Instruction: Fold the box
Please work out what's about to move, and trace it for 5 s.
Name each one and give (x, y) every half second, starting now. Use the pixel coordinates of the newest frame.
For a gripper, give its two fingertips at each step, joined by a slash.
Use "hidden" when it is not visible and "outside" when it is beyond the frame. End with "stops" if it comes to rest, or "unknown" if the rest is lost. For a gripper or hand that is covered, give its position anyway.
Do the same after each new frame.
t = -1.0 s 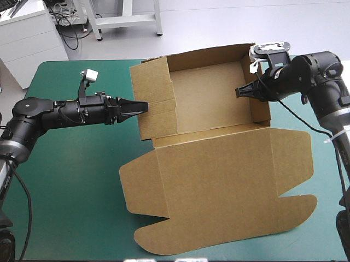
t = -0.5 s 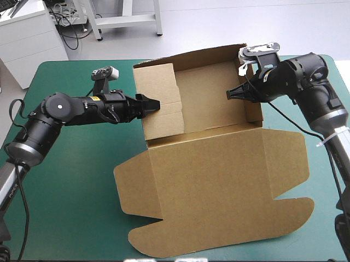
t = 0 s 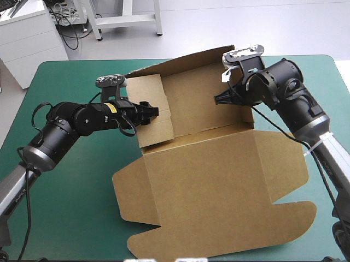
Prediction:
brown cardboard box: (211, 159) (215, 159) (204, 162) (190, 182) (189, 184) stops
left gripper: (150, 108)/(150, 120) (145, 108)/(148, 115) (139, 108)/(143, 112) (138, 129)/(143, 131) (139, 133)/(143, 135) (132, 134)/(149, 135) (129, 118)/(151, 119) (121, 93)/(142, 97) (96, 75)/(114, 86) (77, 110)/(92, 125) (66, 171)/(79, 191)
right gripper: (238, 94)/(243, 92) (243, 93)/(248, 91) (242, 99)/(247, 98) (232, 129)/(237, 129) (229, 133)/(234, 133) (226, 138)/(246, 137) (223, 132)/(250, 131) (223, 121)/(250, 119) (231, 116)/(258, 114) (231, 115)/(257, 113) (221, 126)/(249, 124)

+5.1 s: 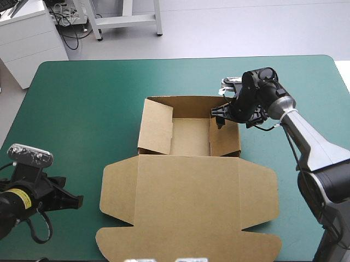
brown cardboard box: (189, 186) (190, 185) (218, 162) (271, 154) (295, 156) (299, 162) stops
left gripper: (65, 178)/(78, 199) (59, 195)/(72, 221) (59, 195)/(72, 221) (59, 195)/(72, 221) (59, 194)/(72, 220) (59, 194)/(72, 220) (59, 194)/(72, 220) (61, 194)/(74, 221) (56, 196)/(67, 231) (55, 202)/(65, 242) (59, 209)/(69, 250)
right gripper: (219, 128)/(247, 127) (224, 134)/(244, 132) (260, 108)/(267, 108) (323, 107)/(324, 108) (347, 112)/(349, 115) (341, 118)/(349, 124) outside (314, 108)/(342, 113) (301, 150)/(333, 152) (297, 179)/(330, 184) (296, 192)/(334, 206)

